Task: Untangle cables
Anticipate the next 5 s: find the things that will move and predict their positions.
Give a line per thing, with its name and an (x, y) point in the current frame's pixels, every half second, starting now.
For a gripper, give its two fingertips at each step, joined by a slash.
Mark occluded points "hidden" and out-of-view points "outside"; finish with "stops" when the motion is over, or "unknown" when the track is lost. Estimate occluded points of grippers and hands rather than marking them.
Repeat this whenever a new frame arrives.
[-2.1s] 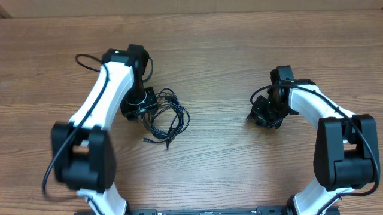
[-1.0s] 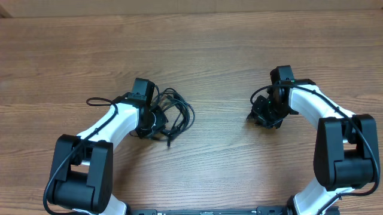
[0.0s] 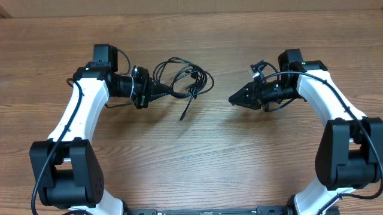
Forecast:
black cable bundle: (184, 81) (188, 82) (189, 82) (190, 84) (191, 83) (217, 89) (236, 100) (205, 108) (209, 107) (201, 109) (200, 109)
robot's left gripper: (171, 90)/(171, 90) (174, 91)/(174, 90) (176, 90)/(176, 90) (177, 92)/(177, 92) (183, 90)/(183, 90) (174, 101)/(185, 79) (162, 104)/(178, 92) (145, 121)/(162, 113) (138, 119)/(157, 112) (151, 115)/(167, 111) (158, 111)/(173, 107)
robot's right gripper: (231, 100)/(231, 101) (224, 86)/(226, 95) (209, 85)/(212, 93) (208, 88)/(208, 89) (208, 88)/(208, 88) (226, 106)/(226, 106) (236, 87)/(236, 87) (199, 101)/(199, 101) (230, 90)/(230, 90) (193, 99)/(193, 99) (196, 96)/(212, 98)

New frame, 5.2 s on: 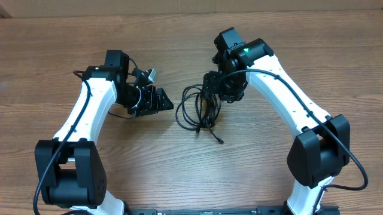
black cable bundle: (199, 109) (203, 109) (207, 109) (209, 109) (208, 109) (207, 109) (206, 108) (205, 108) (184, 109) (171, 117) (174, 119)
robot's left gripper: (159, 111)/(173, 107) (161, 112)/(176, 108) (158, 112)/(174, 109) (156, 112)/(172, 108) (156, 110)/(172, 107) (156, 111)/(172, 108) (163, 110)/(179, 107) (170, 112)/(183, 109) (165, 111)/(169, 110) (151, 108)/(153, 107) (159, 106)/(161, 105)
robot's right gripper: (204, 97)/(221, 99) (215, 106)/(233, 109) (218, 108)/(245, 113) (228, 121)/(229, 121) (207, 132)/(207, 133) (199, 115)/(200, 115) (232, 99)/(242, 102) (223, 115)/(224, 116) (197, 121)/(197, 121) (185, 129)/(185, 129) (195, 125)/(200, 125)

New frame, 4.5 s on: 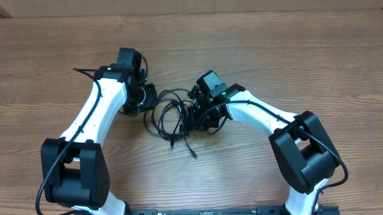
black cable bundle: (171, 117) (174, 119) (174, 119) (175, 119) (175, 119) (175, 119) (175, 119) (175, 119) (172, 118) (157, 117) (153, 115)
robot's left gripper: (151, 108)/(153, 107) (159, 106)/(161, 105) (174, 113)/(178, 113) (182, 108)/(186, 107) (185, 114)/(187, 113) (183, 113)/(185, 113) (174, 105)/(193, 97) (179, 111)/(197, 108) (189, 117)/(191, 116) (171, 107)/(172, 107) (169, 105)/(169, 104)
robot's right gripper: (185, 129)/(185, 129) (195, 125)/(200, 125) (205, 129)/(214, 131) (203, 147)/(210, 148) (203, 142)/(208, 142) (203, 140)/(210, 138) (199, 142)/(210, 137) (196, 151)/(207, 145) (198, 149)/(209, 143) (194, 149)/(204, 141) (181, 143)/(190, 136)

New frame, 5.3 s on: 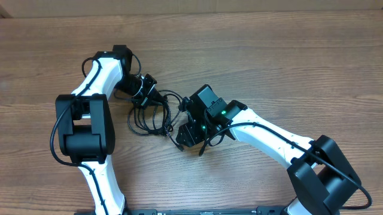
black cable bundle: (154, 115) (155, 116) (157, 118) (158, 118) (160, 119) (163, 120) (163, 120) (169, 120) stops
robot's left gripper: (166, 103)/(167, 102) (165, 108)/(167, 105) (168, 113)/(172, 111) (171, 115)/(172, 114) (178, 118)/(178, 117) (180, 117)/(180, 117) (179, 117)/(179, 117) (188, 112)/(188, 112) (186, 112)/(186, 112) stops
robot's right gripper: (179, 141)/(190, 135) (184, 145)/(189, 148) (187, 144)/(194, 154) (186, 147)/(192, 155) (191, 139)/(195, 147) (188, 146)/(192, 153) (200, 132)/(203, 134) (206, 150)/(216, 147) (199, 151)/(203, 145) (206, 144)/(209, 139) (205, 142)/(206, 142)

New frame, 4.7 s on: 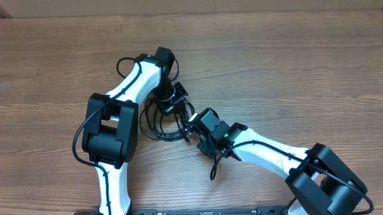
robot's right gripper: (206, 141)/(207, 141) (205, 142)/(205, 142) (201, 132)/(201, 132) (198, 139)/(204, 133) (196, 139)/(204, 130) (200, 137)/(202, 133) (200, 137)/(203, 134) (201, 136)/(201, 136) (195, 138)/(195, 138) (188, 133)/(188, 133) (182, 132)/(182, 132)

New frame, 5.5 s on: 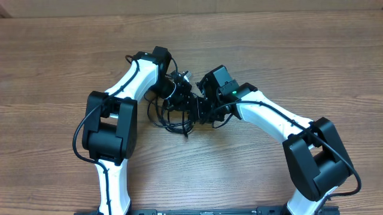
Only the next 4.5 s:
robot's left gripper: (198, 111)/(199, 111) (198, 107)/(199, 107) (193, 107)/(199, 105) (176, 104)/(182, 102) (179, 113)/(186, 111) (181, 110)/(188, 107) (185, 111)/(187, 110) (187, 109)/(187, 109) stops
robot's right gripper: (191, 117)/(191, 117) (190, 116)/(191, 116) (192, 119)/(199, 121) (198, 118)/(203, 121) (200, 112)/(205, 118) (196, 117)/(200, 121) (196, 122)/(197, 122) (199, 128)/(202, 131) (198, 128)/(200, 129) (196, 116)/(200, 120)

